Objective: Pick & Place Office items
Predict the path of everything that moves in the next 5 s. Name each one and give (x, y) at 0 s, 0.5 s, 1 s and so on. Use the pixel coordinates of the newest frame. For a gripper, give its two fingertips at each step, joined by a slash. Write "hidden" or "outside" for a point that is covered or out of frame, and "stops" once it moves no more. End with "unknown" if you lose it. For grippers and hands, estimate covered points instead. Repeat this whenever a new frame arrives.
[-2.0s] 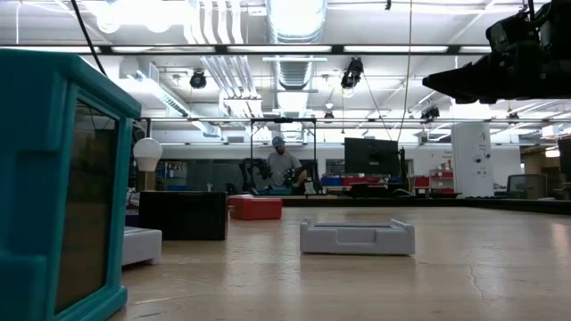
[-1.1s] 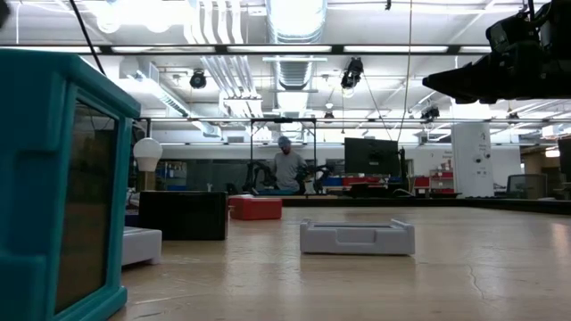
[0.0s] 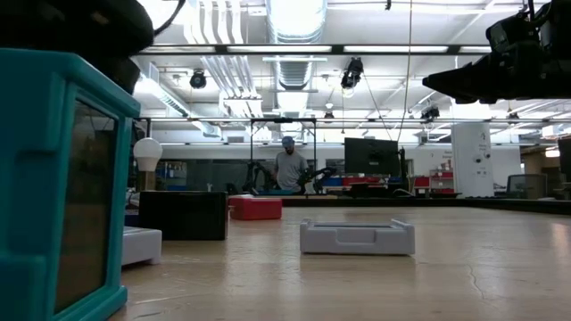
robot's left gripper: outside/(37, 165) outside/(39, 223) outside/(24, 225) outside/(12, 227) outside/(5, 219) outside/(11, 146) outside outside outside outside outside

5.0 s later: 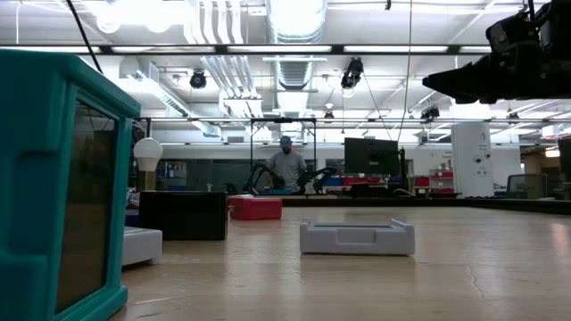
robot's left gripper: outside outside outside outside outside outside (31, 113)/(64, 101) (94, 122)/(119, 108) (170, 137)/(187, 122) (231, 152)/(245, 148) (247, 170)/(255, 168)

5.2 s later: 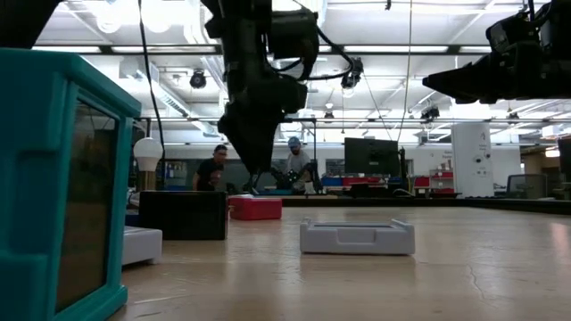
red plastic box: (255, 208) (255, 208) (254, 208) (252, 208) (252, 208) (249, 207) (227, 196) (188, 160) (140, 113) hidden hidden
robot's left gripper: (254, 172)/(264, 170) (243, 192)/(257, 189) (246, 201)/(260, 197) (238, 213)/(253, 211) (241, 213)/(253, 210) (241, 213)/(254, 209) (214, 198)/(229, 194) (189, 175)/(209, 171) (138, 124)/(160, 114) (2, 79)/(30, 63) outside

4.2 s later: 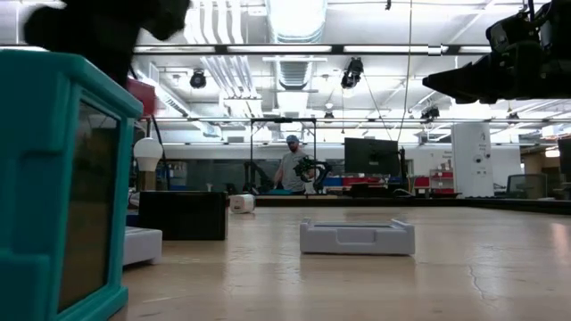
robot's left gripper: (95, 107)/(119, 94) outside outside outside outside outside outside outside outside outside outside

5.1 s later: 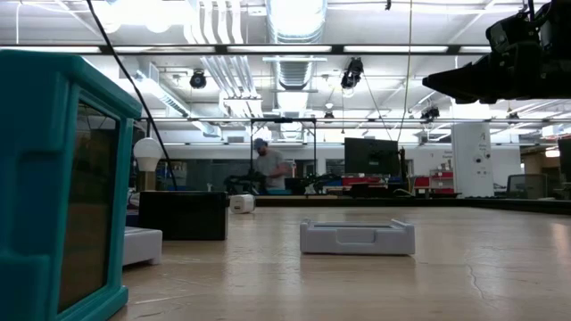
robot's left gripper: outside outside (47, 89)/(82, 74) (120, 102)/(153, 89) (166, 111)/(197, 100) (196, 122)/(226, 114) (214, 137)/(242, 133) (222, 173)/(251, 173) (231, 196)/(259, 197) (233, 205)/(260, 206) (236, 207)/(258, 207)

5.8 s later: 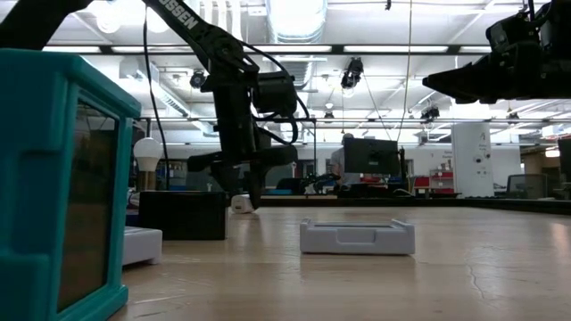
white USB charger: (244, 203) (234, 189) (224, 174) (212, 145) (187, 121) (148, 102) (91, 78) (0, 46) hidden hidden hidden
robot's left gripper: (240, 207)/(254, 207) (238, 201)/(253, 201) (225, 183)/(239, 182) (210, 153)/(226, 151) (187, 127)/(204, 124) (152, 118)/(171, 116) (101, 97)/(123, 92) outside/(4, 55) outside outside outside

